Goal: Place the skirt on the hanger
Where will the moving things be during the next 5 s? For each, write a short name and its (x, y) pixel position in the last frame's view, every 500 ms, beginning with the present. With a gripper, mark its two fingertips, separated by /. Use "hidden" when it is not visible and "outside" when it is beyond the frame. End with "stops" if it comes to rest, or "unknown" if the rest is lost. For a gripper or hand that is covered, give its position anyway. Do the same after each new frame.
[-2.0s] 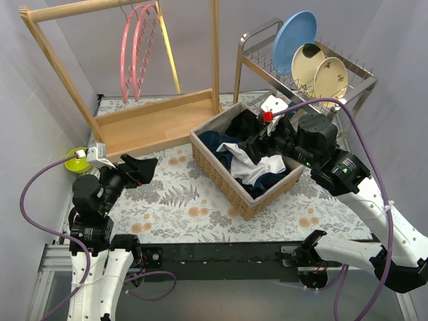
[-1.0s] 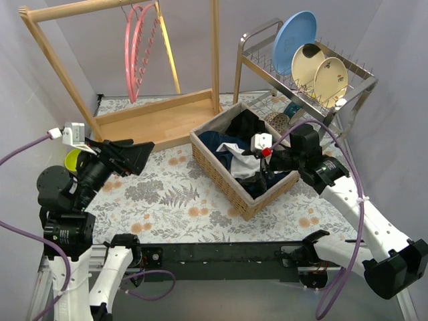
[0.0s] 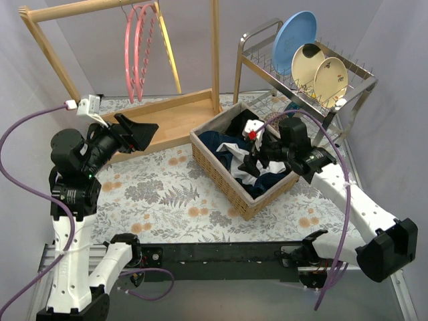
white skirt: (250, 164) (251, 165) (248, 159) (224, 130) (187, 172) (181, 189) (178, 186) (177, 185) (177, 185) (174, 184) (170, 199)
robot's left gripper: (140, 126)/(157, 125) (144, 157)/(161, 156) (144, 162)/(161, 161) (142, 161)/(159, 160) (111, 163)/(131, 159) (119, 166)/(138, 160) (148, 182)/(162, 172) (143, 185)/(156, 172) (129, 184)/(141, 170) (127, 185)/(140, 170) (106, 181)/(120, 168)
robot's right gripper: (238, 167)/(246, 146) (231, 151)/(237, 140) (234, 136)/(234, 136) (225, 86)/(225, 86) (176, 150)/(176, 150) (192, 158)/(195, 149) (201, 188)/(195, 172) (200, 216)/(192, 203) (192, 214)/(186, 201) (180, 206)/(180, 206) (154, 199)/(154, 199)

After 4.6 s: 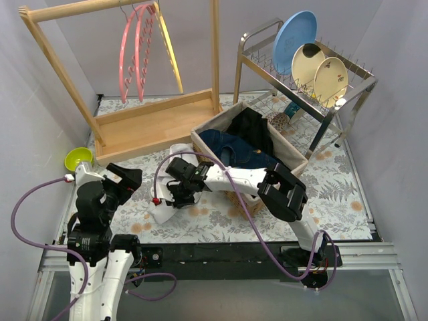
white skirt: (173, 184) (168, 205) (165, 215) (165, 211) (164, 210) (166, 202) (173, 184) (173, 176) (173, 174) stops
robot's left gripper: (126, 185)/(139, 170) (108, 181)/(122, 168) (117, 182)/(131, 170) (127, 183)/(141, 172) (128, 184)/(142, 173) (131, 184)/(146, 173) (157, 188)/(169, 182) (168, 192)/(181, 187) (180, 206)/(199, 205) (182, 199)/(199, 198) (188, 197)/(198, 196)
robot's right gripper: (178, 208)/(178, 208) (154, 204)/(154, 204) (179, 224)/(173, 212) (205, 228)/(204, 212) (188, 224)/(192, 212) (186, 192)/(186, 192) (181, 154)/(181, 154) (172, 156)/(172, 156) (176, 154)/(176, 154) (176, 158)/(176, 158) (176, 159)/(176, 159)

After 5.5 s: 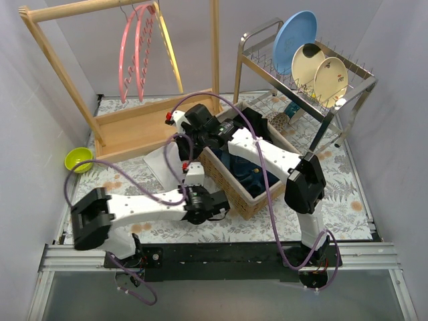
white skirt: (173, 173) (180, 182) (165, 184) (165, 194) (170, 206) (171, 202) (171, 200) (170, 200) (167, 203) stops
robot's left gripper: (188, 193)/(188, 193) (175, 183)/(175, 183) (136, 163)/(136, 163) (130, 175)/(130, 175) (140, 188)/(140, 188) (143, 188)/(143, 188) (149, 186)/(149, 186) (136, 182)/(151, 175) (135, 166)/(155, 161) (127, 109)/(159, 103) (132, 112)/(162, 108)
robot's right gripper: (180, 159)/(180, 158) (203, 159)/(203, 159) (209, 163)/(209, 163) (210, 187)/(210, 187) (207, 184)/(207, 184) (199, 168)/(199, 168) (196, 158)/(196, 157) (187, 152)/(191, 145) (202, 220)/(195, 211) (187, 211)/(181, 202) (184, 215)/(181, 210)

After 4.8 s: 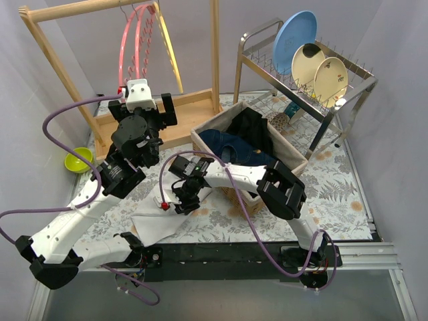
yellow hanger: (169, 45) (169, 45) (169, 45) (169, 45) (169, 45) (169, 45) (169, 45) (169, 45) (169, 45) (170, 44) (174, 37)
robot's left gripper: (134, 104)/(164, 100) (119, 119)/(149, 113) (112, 129)/(141, 121) (112, 138)/(140, 131) (118, 147)/(144, 140) (135, 138)/(163, 134) (134, 82)/(165, 75) (137, 119)/(165, 115) (144, 157)/(170, 155) (147, 162)/(172, 160) (146, 162)/(170, 159)
robot's right gripper: (186, 216)/(180, 208) (171, 203)/(171, 203) (133, 169)/(137, 154) (162, 185)/(158, 166) (194, 197)/(191, 185) (202, 206)/(194, 191) (216, 196)/(209, 178) (200, 106)/(212, 88) (167, 82)/(186, 70) (171, 60)/(189, 54) (180, 56)/(183, 55)

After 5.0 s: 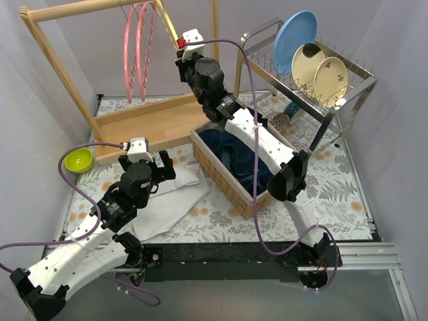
yellow hanger: (174, 36) (181, 31) (190, 47) (214, 106) (219, 153) (213, 179) (211, 187) stops
robot's left gripper: (146, 162)/(170, 159) (146, 163)/(170, 159) (148, 162)/(172, 159) (151, 158)/(175, 160) (159, 156)/(181, 166) (178, 175)/(190, 197) (184, 190)/(186, 195) (187, 197)/(187, 198) stops
robot's right gripper: (180, 55)/(183, 54) (185, 46)/(187, 45) (196, 60)/(199, 59) (228, 118)/(230, 116) (242, 159)/(242, 156) (243, 178)/(243, 175) (246, 183)/(246, 180) (247, 184)/(246, 181) (231, 194)/(227, 181) (213, 196)/(208, 184) (203, 195)/(202, 190)

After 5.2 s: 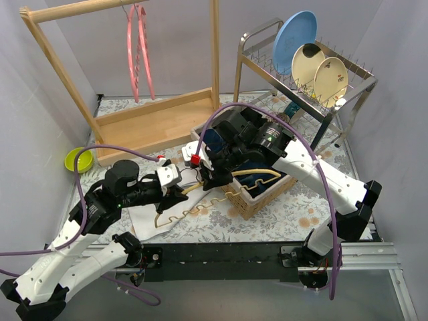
yellow hanger: (212, 191) (212, 178) (188, 173) (170, 184) (169, 188) (170, 186) (172, 187) (172, 188) (172, 188) (172, 186) (173, 179)
robot's left gripper: (188, 195)/(188, 197) (163, 166)/(181, 184) (144, 154)/(167, 166) (145, 165)/(166, 171) (146, 175)/(160, 169) (140, 185)/(154, 174) (134, 194)/(143, 180) (131, 199)/(137, 186) (133, 198)/(136, 189) (133, 189)/(133, 189) (129, 179)/(129, 178)
robot's right gripper: (202, 191)/(201, 188) (202, 176)/(202, 172) (180, 166)/(180, 164) (156, 176)/(157, 174) (157, 178)/(158, 177) (161, 180)/(162, 179) (161, 179)/(162, 178) (161, 180)/(162, 179) (161, 180)/(162, 179) (162, 178)/(163, 177) (163, 170)/(164, 169)

